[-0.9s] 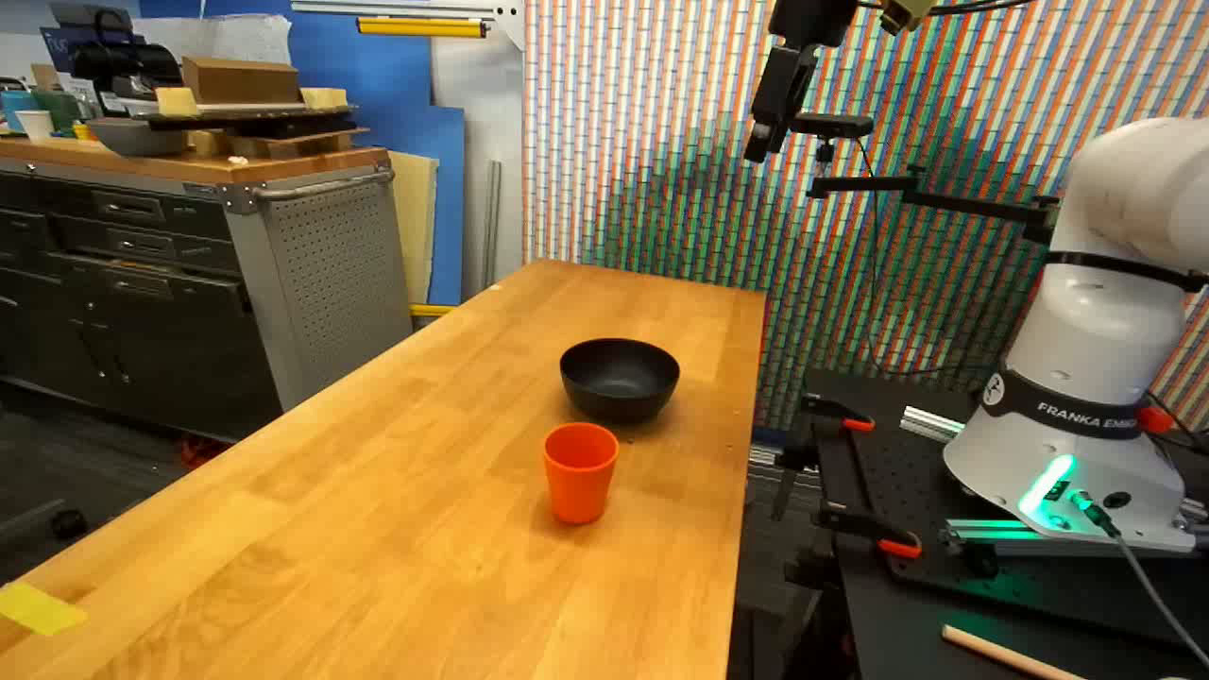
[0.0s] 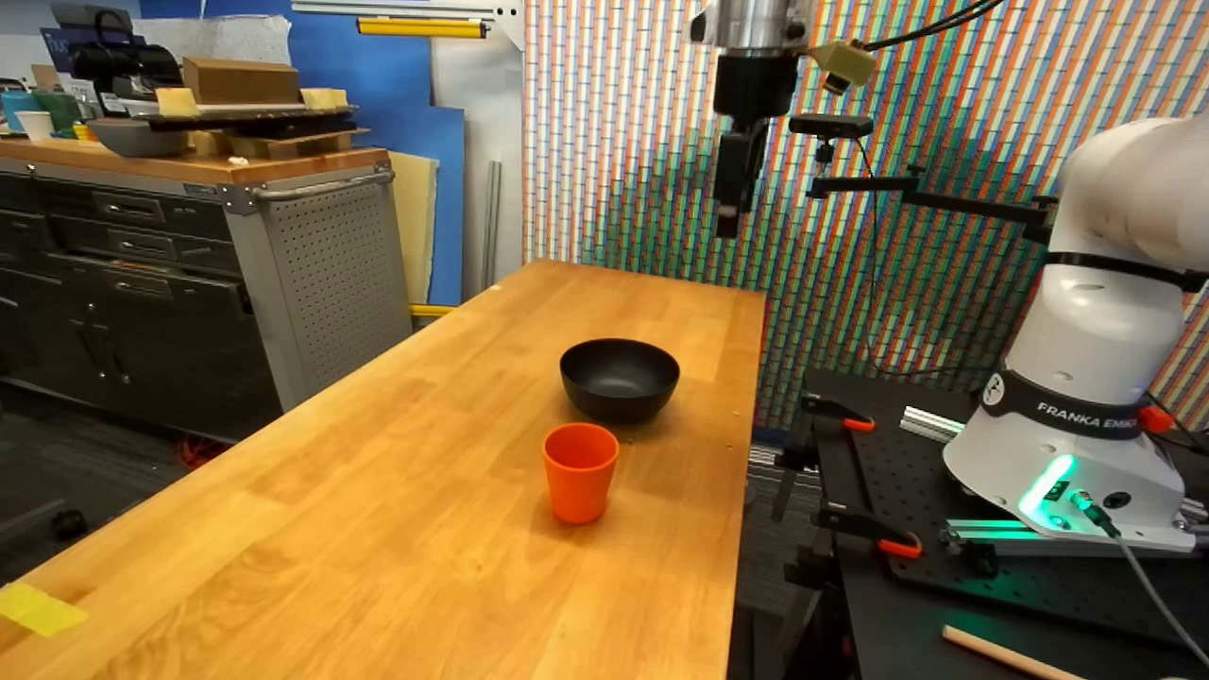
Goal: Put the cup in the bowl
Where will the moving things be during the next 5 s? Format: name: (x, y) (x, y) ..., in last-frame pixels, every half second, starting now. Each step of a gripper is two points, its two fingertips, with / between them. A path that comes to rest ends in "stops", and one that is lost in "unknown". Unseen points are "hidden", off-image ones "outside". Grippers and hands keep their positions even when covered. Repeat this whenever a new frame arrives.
orange plastic cup: (580, 472) (580, 472) (580, 472) (580, 472) (580, 472) (583, 471) (587, 469) (589, 467) (580, 419) (573, 346) (592, 352)
gripper: (739, 212)/(725, 237) (671, 294)/(663, 330) (596, 354)/(585, 400) (578, 375)/(563, 422) (577, 370)/(559, 416) (597, 377)/(579, 424) (612, 406)/(601, 441) (610, 428)/(608, 435) (598, 403)/(597, 405) (599, 281)/(597, 283) (650, 287)/(648, 288)

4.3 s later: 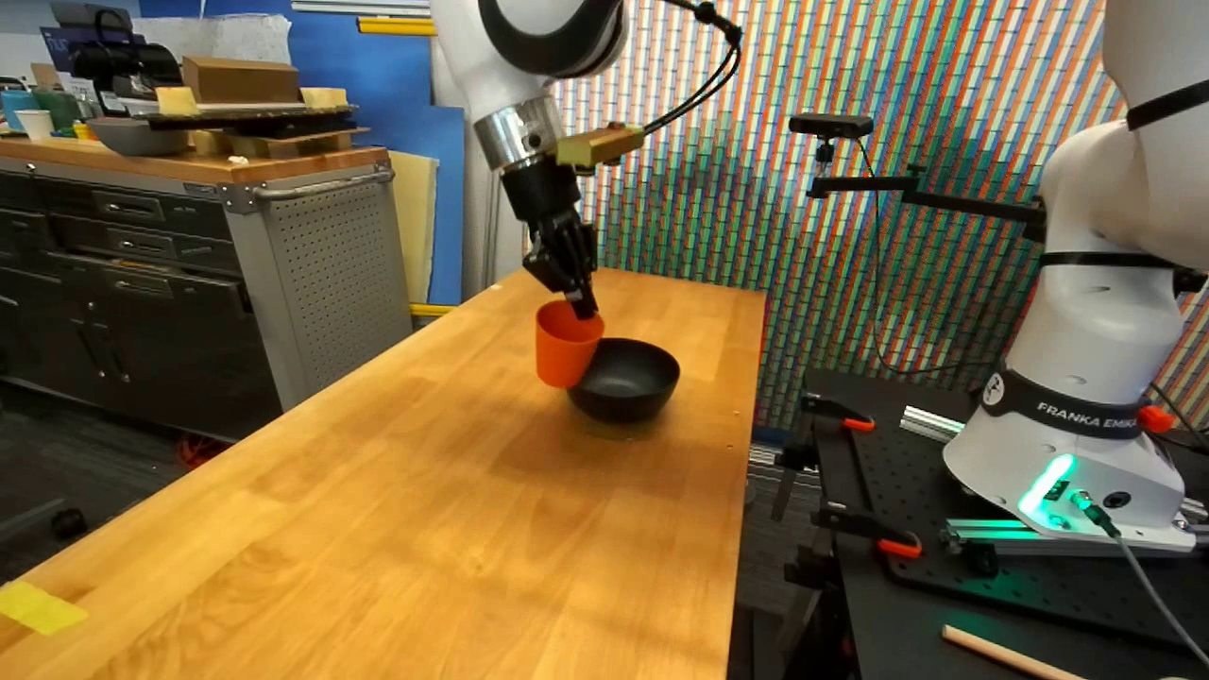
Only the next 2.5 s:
orange plastic cup: (567, 344) (586, 350) (605, 357) (623, 363) stops
gripper: (590, 317)/(588, 319) (634, 275)/(632, 276) (661, 312)/(659, 314) (645, 339)/(642, 341) (643, 320)/(621, 332) (641, 195)/(607, 223)

